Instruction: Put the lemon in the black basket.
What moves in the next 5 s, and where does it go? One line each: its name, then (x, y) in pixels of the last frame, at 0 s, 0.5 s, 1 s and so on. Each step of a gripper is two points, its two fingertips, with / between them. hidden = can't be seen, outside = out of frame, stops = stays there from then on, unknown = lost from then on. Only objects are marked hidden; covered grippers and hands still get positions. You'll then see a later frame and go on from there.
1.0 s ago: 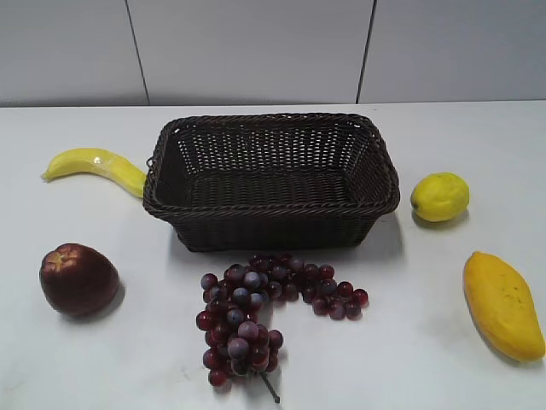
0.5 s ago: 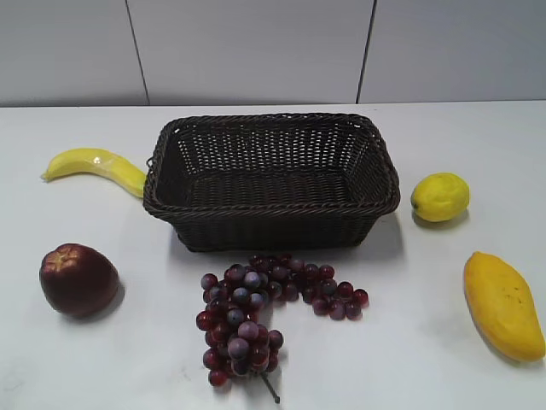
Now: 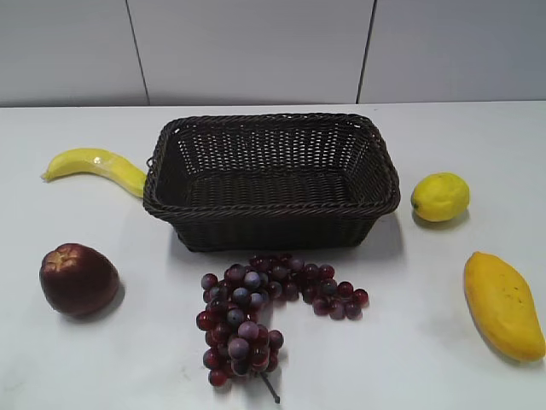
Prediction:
yellow lemon: (440, 196) (440, 196) (440, 196) (440, 196) (442, 195) (444, 174) (432, 95) (350, 107) (265, 150) (277, 176) (280, 183)
robot's right gripper: outside outside outside (455, 146)/(503, 168) (427, 177)/(471, 205) (426, 169)/(465, 192) (418, 103)/(458, 120) (295, 46)/(334, 59) (255, 167)/(291, 163) (264, 169)/(305, 162) outside

